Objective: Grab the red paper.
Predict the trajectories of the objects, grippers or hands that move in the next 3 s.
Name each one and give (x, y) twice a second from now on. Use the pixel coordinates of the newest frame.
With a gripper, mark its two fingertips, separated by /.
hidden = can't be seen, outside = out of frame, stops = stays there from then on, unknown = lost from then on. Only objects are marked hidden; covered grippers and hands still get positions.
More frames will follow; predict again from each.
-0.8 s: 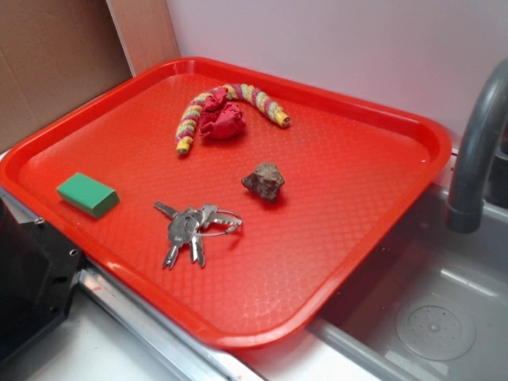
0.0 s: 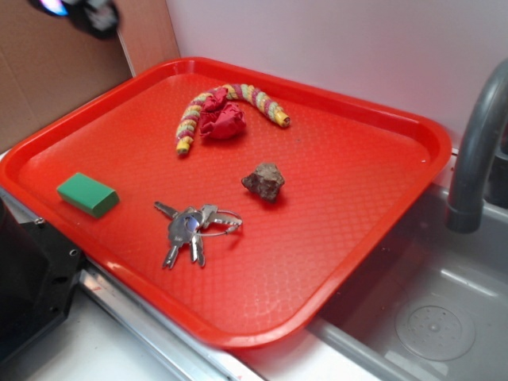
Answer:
crumpled red paper: (221, 117) (221, 117) (221, 117) (221, 117) (210, 102) (196, 84) (187, 72)
robot's right gripper: (78, 20)/(116, 36) (134, 42)/(173, 56) (147, 47)/(184, 67) (196, 85)/(217, 115) (232, 115)/(253, 138) (233, 121)/(255, 137) (142, 46)/(178, 41)

